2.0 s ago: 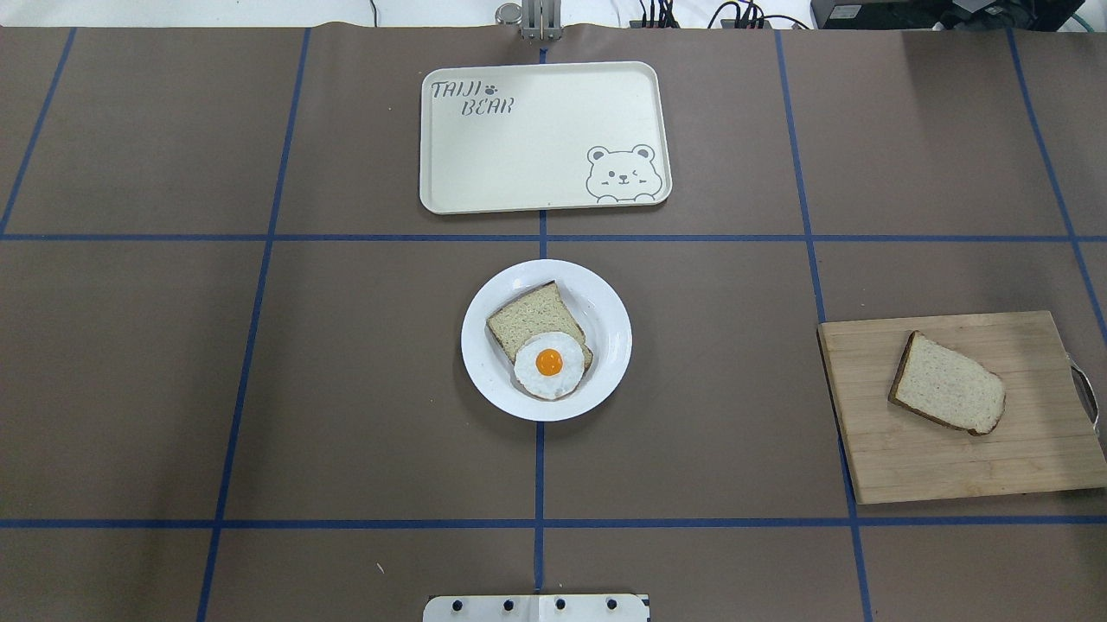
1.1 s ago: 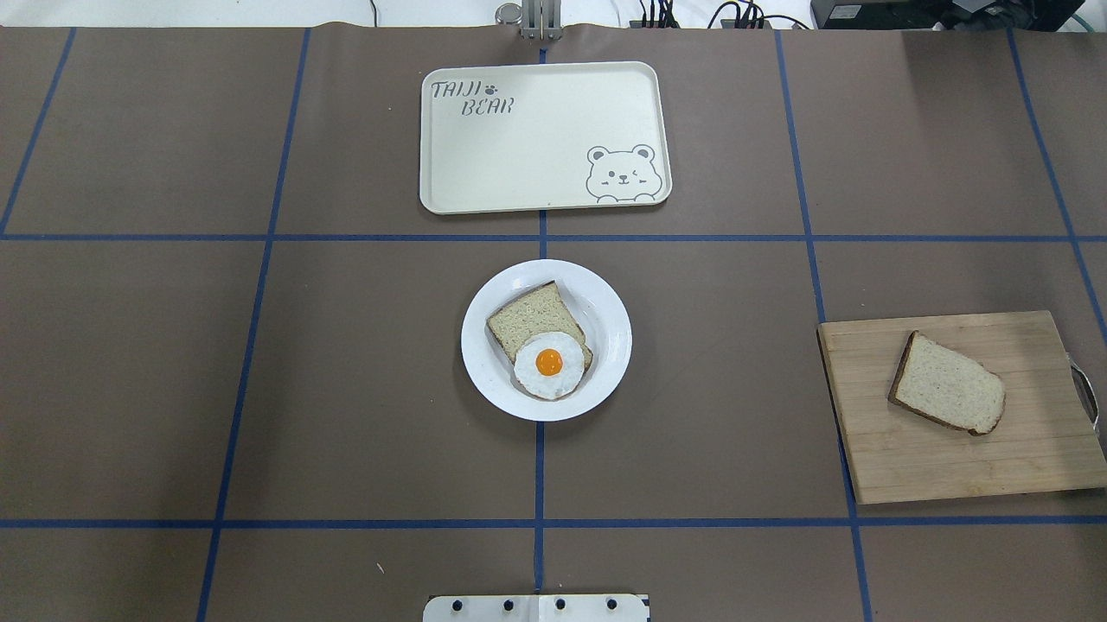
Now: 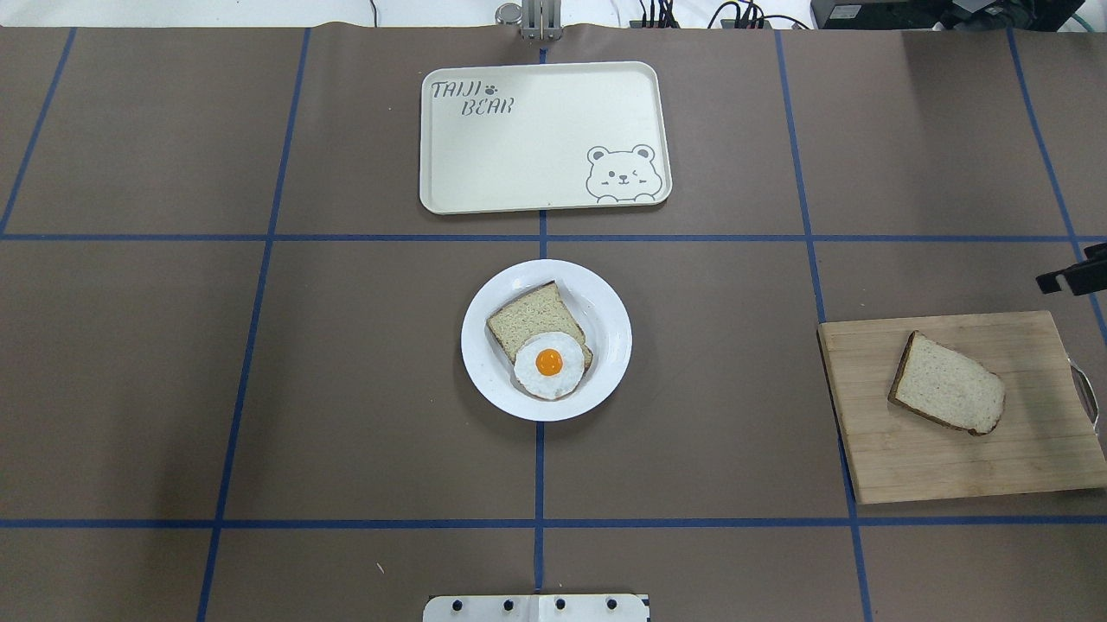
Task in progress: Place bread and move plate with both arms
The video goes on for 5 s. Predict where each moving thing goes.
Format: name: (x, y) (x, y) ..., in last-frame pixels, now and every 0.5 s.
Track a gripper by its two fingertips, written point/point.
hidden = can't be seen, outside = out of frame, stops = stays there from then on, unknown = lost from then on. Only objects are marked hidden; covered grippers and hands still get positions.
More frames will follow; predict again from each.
robot's right gripper: (1042, 283)/(1086, 256) (969, 352)/(1014, 328) (987, 386)/(1025, 366) (987, 388)/(1020, 371) (980, 389)/(1010, 373) (978, 393)/(1004, 378) (981, 395)/(1006, 381) (985, 391)/(997, 384) (989, 390)/(997, 386) stops

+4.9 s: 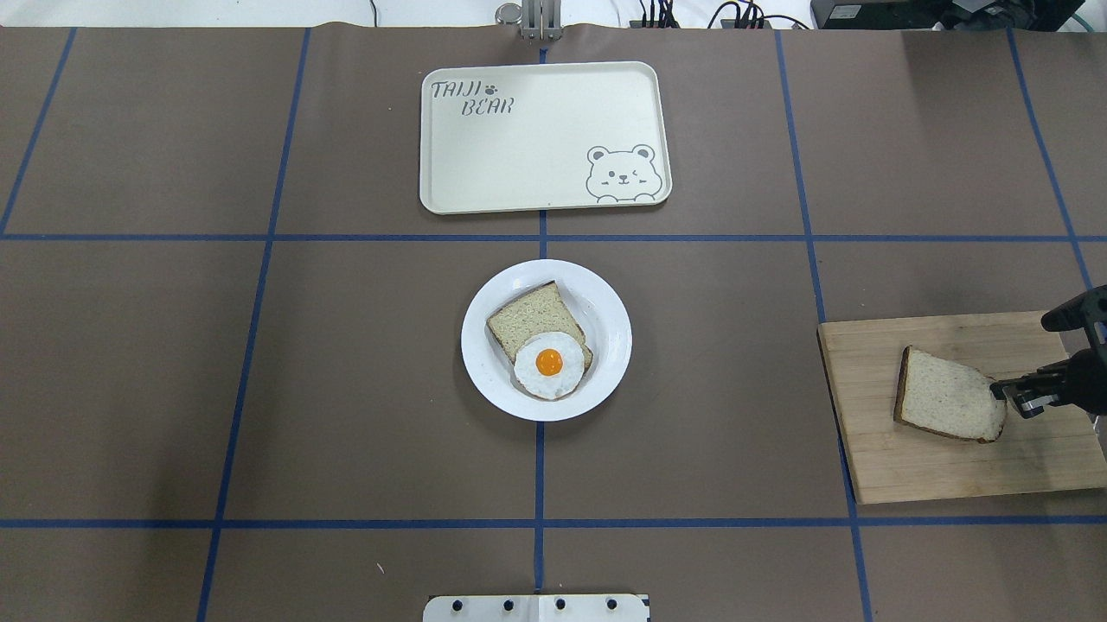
plain bread slice: (948, 396) (956, 393) (965, 386) (976, 373) (954, 345) (877, 284) (729, 254) (594, 287) (539, 319) (538, 336) (550, 342)
robot's right gripper: (995, 392)/(998, 391) (1005, 392)/(1007, 391) (1024, 379)/(1025, 378) (1044, 367)/(1045, 366) (1034, 351)/(1036, 350) (961, 282)/(962, 282) (789, 244)/(791, 245) (633, 282)/(635, 282) (567, 323)/(570, 323) (591, 339)/(593, 339) (590, 349)/(610, 348)

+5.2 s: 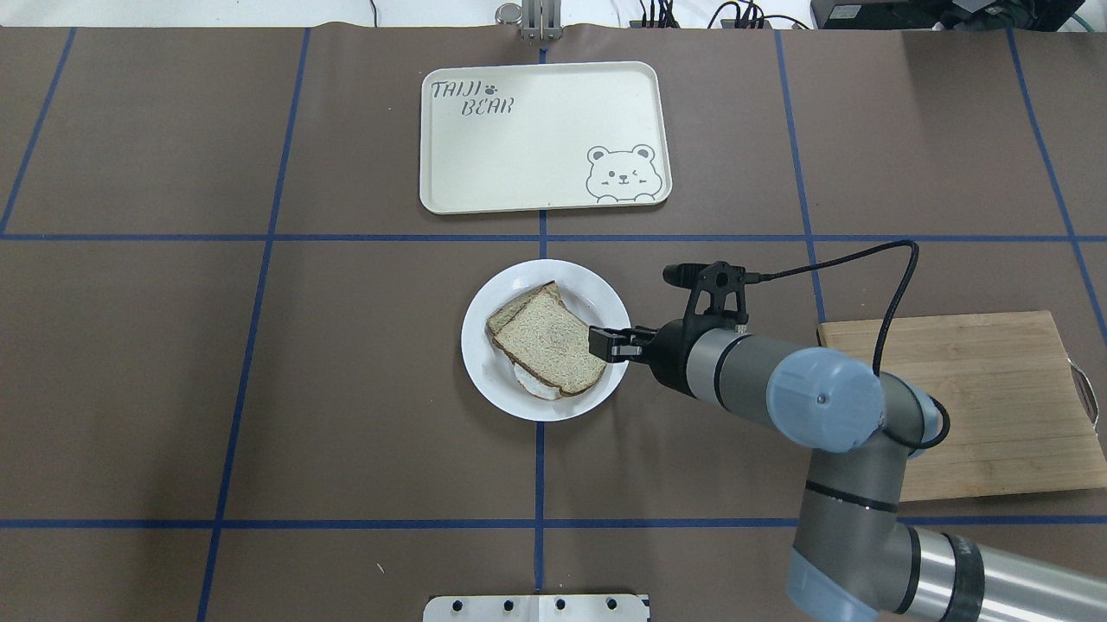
plain bread slice: (552, 342) (552, 342) (552, 342) (552, 342) (552, 342) (554, 341) (558, 340) (562, 339) (571, 340) (584, 348) (591, 326)
white round plate: (547, 340) (547, 340) (547, 340) (547, 340) (547, 340) (548, 340) (552, 338) (555, 337) (562, 335) (571, 334) (571, 311)
bread slice topped with egg: (540, 337) (540, 337) (540, 337) (540, 337) (540, 337) (541, 336) (545, 335) (548, 334) (556, 332) (566, 333) (568, 311)
fried egg: (550, 365) (550, 365) (550, 365) (550, 365) (550, 365) (552, 364) (555, 363) (559, 361) (566, 360) (575, 362) (578, 339)
robot's left gripper: outside outside outside/(37, 152) (221, 236)/(262, 213) (331, 318)/(373, 294) (434, 384)/(473, 364) (482, 384)/(502, 371) (495, 379)/(503, 374) (505, 377)/(514, 372) (516, 373)/(518, 371) (520, 354)/(522, 352)
robot's right gripper: (594, 334)/(632, 334) (707, 250)/(770, 246) (916, 212)/(980, 199) outside outside outside outside stops

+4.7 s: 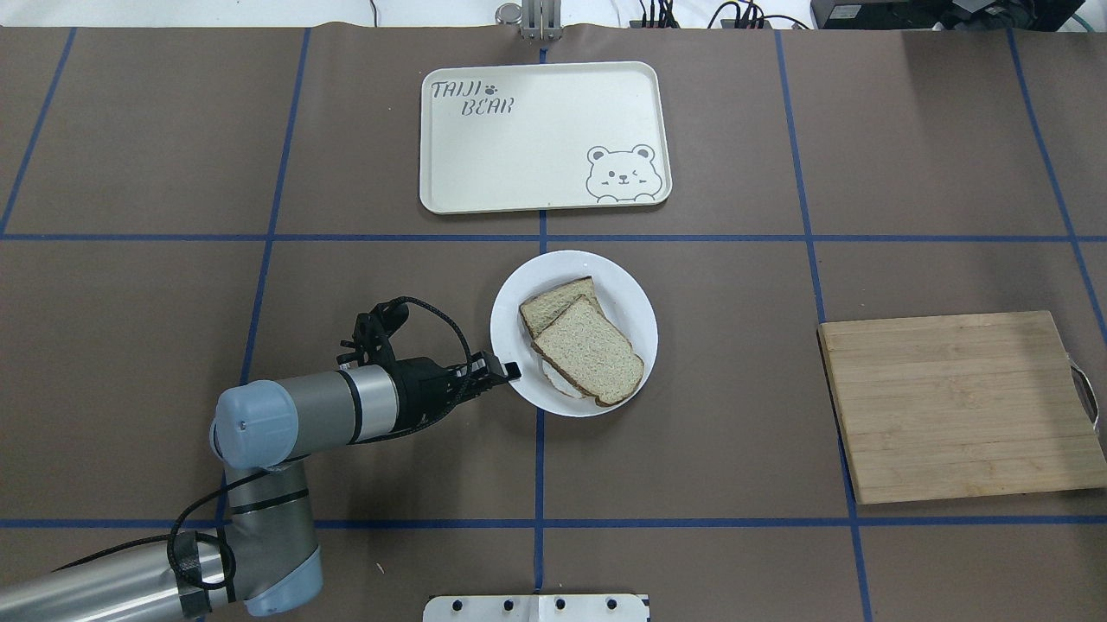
plain bread slice: (588, 351) (590, 305) (578, 212) (567, 119) (565, 90) (569, 102) (573, 112) stops
white round plate: (574, 333) (569, 293) (555, 206) (542, 118) (539, 93) (543, 105) (547, 117) stops
bread slice topped with egg: (569, 333) (565, 293) (552, 206) (539, 120) (537, 94) (541, 106) (545, 117) stops
fried egg: (578, 363) (576, 320) (568, 228) (560, 137) (559, 109) (564, 122) (567, 133) stops
robot's left gripper: (519, 371)/(521, 369) (517, 335)/(519, 333) (508, 234)/(509, 231) (513, 140)/(514, 137) (532, 150)/(533, 146) (501, 199)/(523, 157) (378, 219)/(422, 182) (147, 218)/(208, 225) outside outside outside

